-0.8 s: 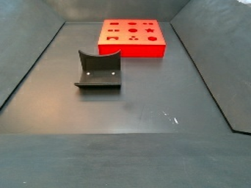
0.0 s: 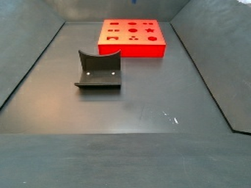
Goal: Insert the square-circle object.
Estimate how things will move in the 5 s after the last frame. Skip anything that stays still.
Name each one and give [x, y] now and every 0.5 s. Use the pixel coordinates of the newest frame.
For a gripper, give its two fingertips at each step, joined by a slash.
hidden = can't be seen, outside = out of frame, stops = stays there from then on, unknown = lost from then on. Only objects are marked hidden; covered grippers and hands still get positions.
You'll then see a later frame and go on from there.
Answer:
blue two-pronged square-circle peg: [134, 1] [137, 5] [137, 6] [137, 5] [137, 5] [138, 7] [142, 9] [148, 7] stops
robot gripper: outside outside [140, 1]/[136, 0] outside outside outside [143, 6]/[143, 4] [148, 4]/[148, 2] [149, 4]/[148, 2] [150, 5]/[149, 3] [150, 7]/[149, 5]

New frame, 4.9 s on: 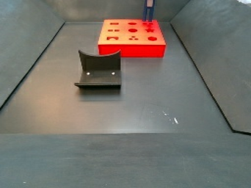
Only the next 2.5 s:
blue two-pronged square-circle peg: [149, 9] [149, 9] [149, 10] [149, 12] [149, 16] [149, 20]
robot gripper: [150, 6]/[149, 4] [150, 8]/[149, 6] [150, 9]/[149, 7] [150, 11]/[149, 9] [150, 16]/[149, 14] [149, 22]/[149, 20]

